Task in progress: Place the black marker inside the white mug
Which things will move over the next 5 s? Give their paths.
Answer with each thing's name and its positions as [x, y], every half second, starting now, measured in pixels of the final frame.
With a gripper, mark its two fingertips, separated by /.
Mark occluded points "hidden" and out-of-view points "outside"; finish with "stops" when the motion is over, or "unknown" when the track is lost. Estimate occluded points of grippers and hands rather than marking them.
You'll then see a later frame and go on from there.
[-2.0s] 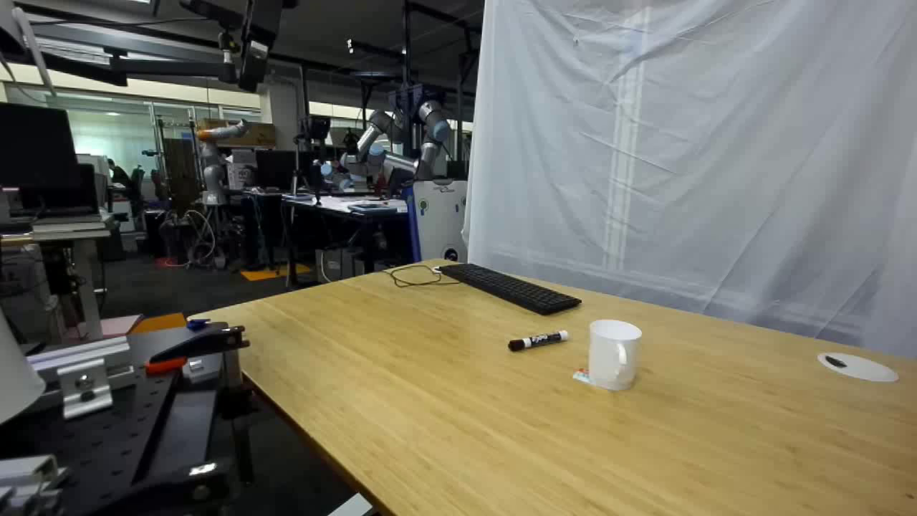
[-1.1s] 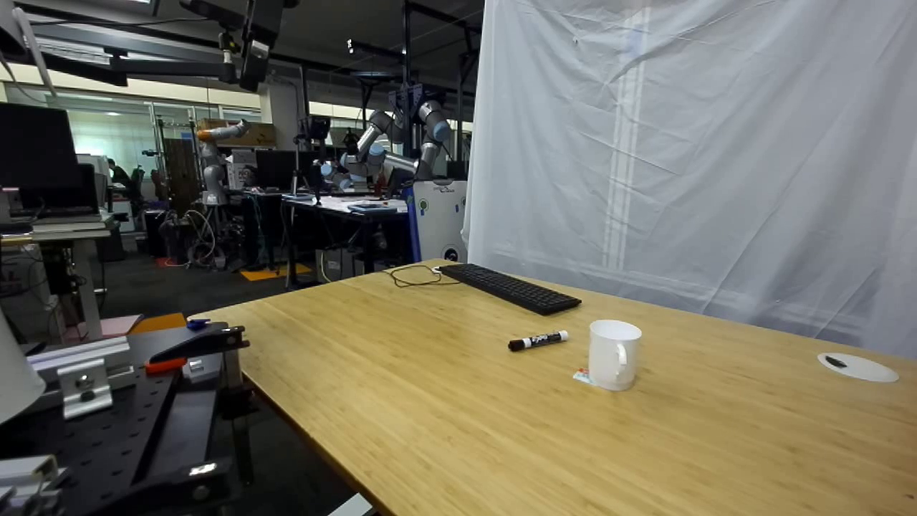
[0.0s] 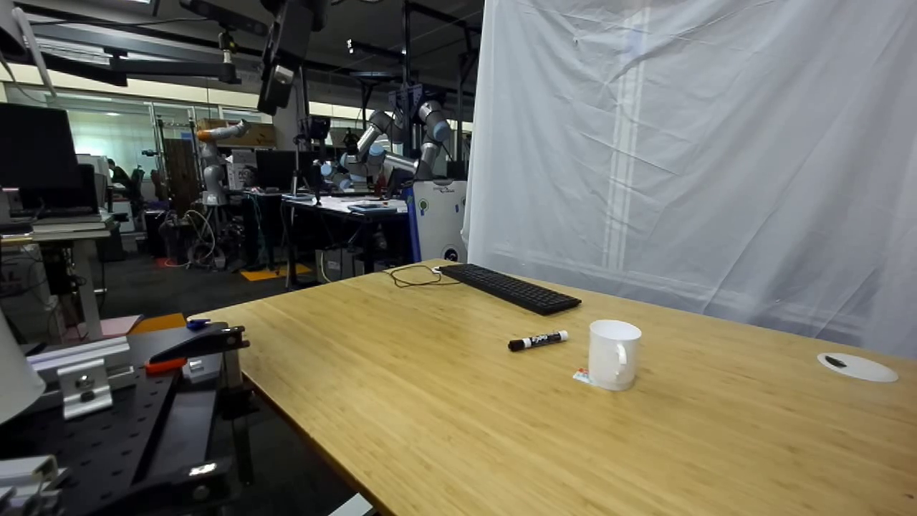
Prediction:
gripper: [279, 105]/[267, 112] [422, 117]/[398, 121] [506, 166]/[482, 164] [517, 205]/[497, 201] [504, 222]/[488, 217] [496, 231]/[483, 224] [496, 233]/[482, 227] [504, 281]/[485, 273] [513, 313]/[490, 303] [523, 333]/[499, 322] [548, 326]/[522, 316]

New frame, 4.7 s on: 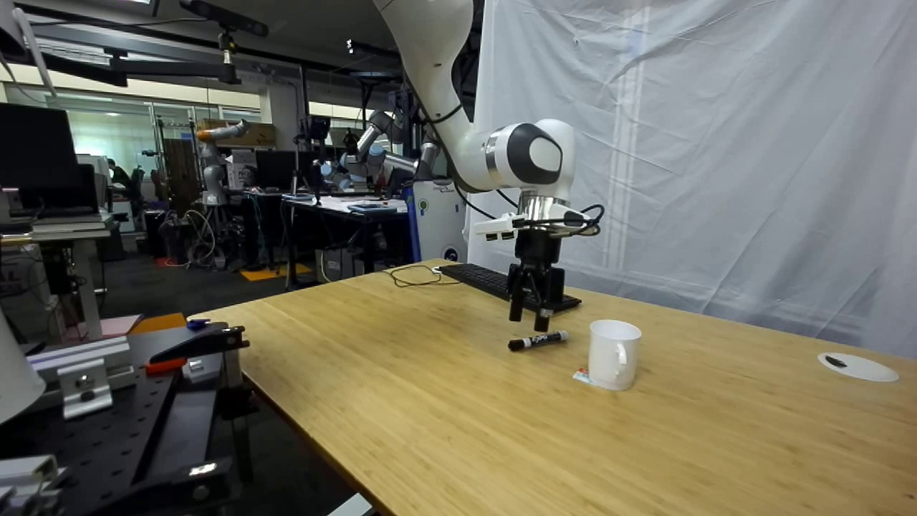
black marker: [539, 341] [539, 341] [539, 341] [539, 341] [539, 341] [539, 341] [535, 339] [532, 336] [530, 319] [524, 298] [535, 290]
gripper: [539, 332]/[514, 322] [545, 326]/[519, 316] [545, 338]/[520, 327] [544, 337]/[519, 325] [541, 341]/[515, 326] [548, 347]/[520, 330] [540, 347]/[523, 337] [530, 342]/[525, 338] [530, 329]/[525, 326] [520, 302]/[515, 300] [530, 296]/[527, 294]

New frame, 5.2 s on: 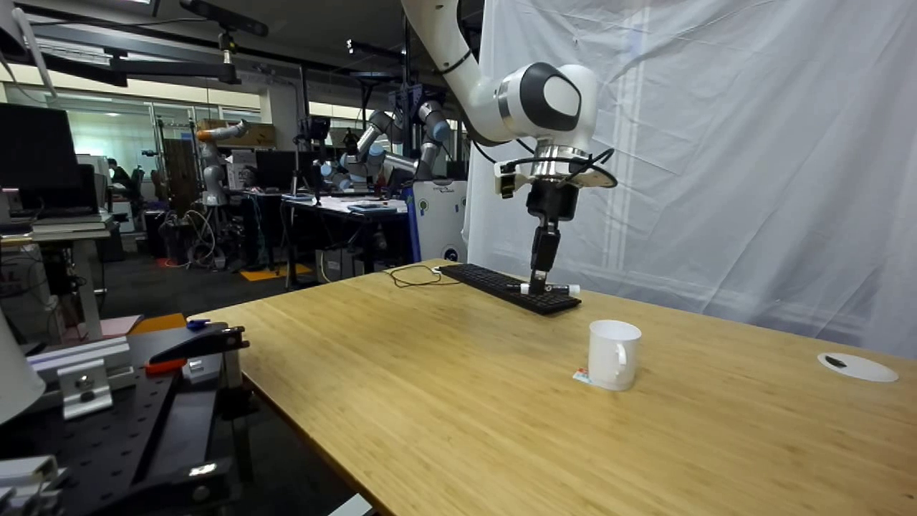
black marker: [543, 288] [563, 267] [575, 246] [583, 260] [589, 270] [613, 271] [625, 272] stops
gripper: [537, 295]/[535, 294] [562, 278]/[562, 278] [570, 251]/[572, 252] [578, 266]/[581, 268] [580, 280]/[585, 282] [610, 277]/[614, 280] [619, 283]/[623, 285] [624, 279]/[628, 281] stops

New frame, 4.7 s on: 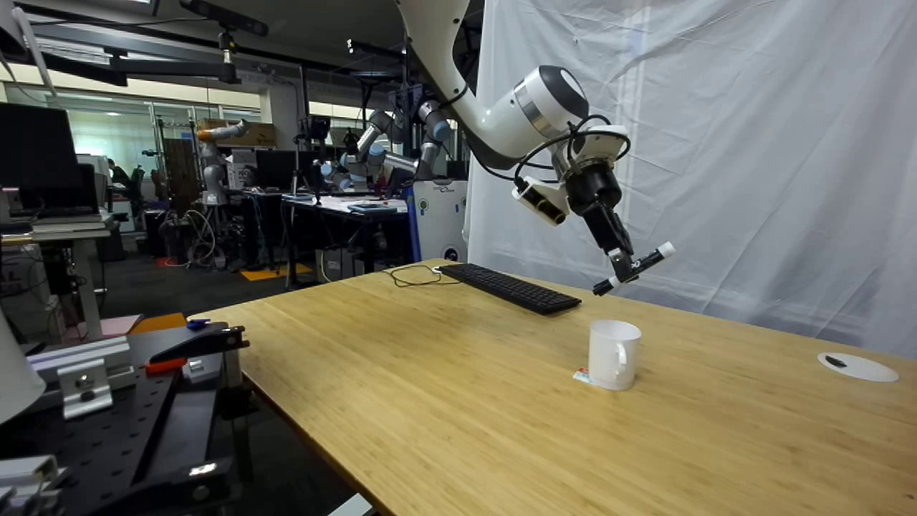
black marker: [633, 269] [632, 271] [631, 272] [627, 273] [630, 271] [635, 282] [640, 291] [644, 299] [645, 312] [629, 336] [618, 351]
gripper: [628, 278]/[631, 280] [628, 278]/[631, 280] [628, 278]/[631, 280] [620, 286]/[624, 289] [624, 276]/[627, 280] [631, 289]/[634, 294] [637, 296]/[640, 301] [641, 311]/[644, 315] [645, 315]/[647, 319] [642, 307]/[648, 316] [635, 292]/[647, 310]

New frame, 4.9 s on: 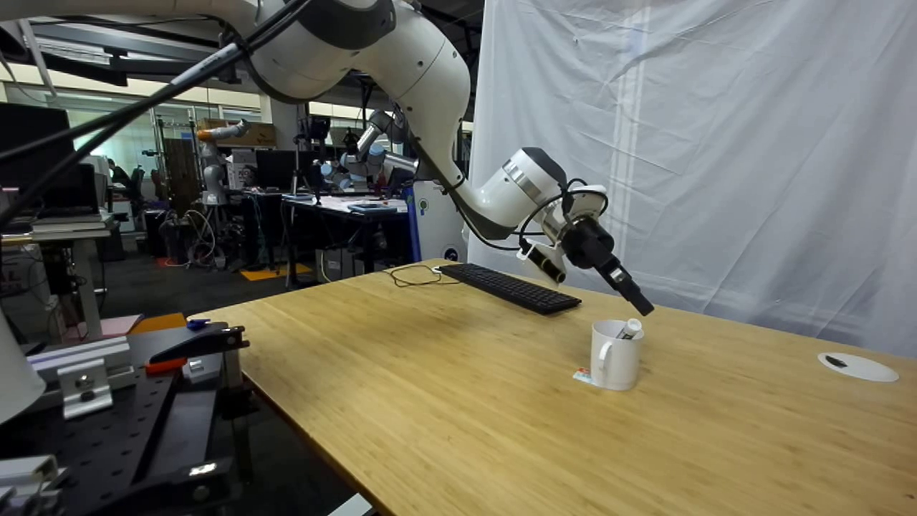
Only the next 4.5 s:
gripper: [635, 295]/[647, 312] [652, 258]/[648, 270] [646, 246]/[625, 253] [617, 247]/[584, 250] [559, 261]/[518, 258] [528, 260]/[480, 252] stops

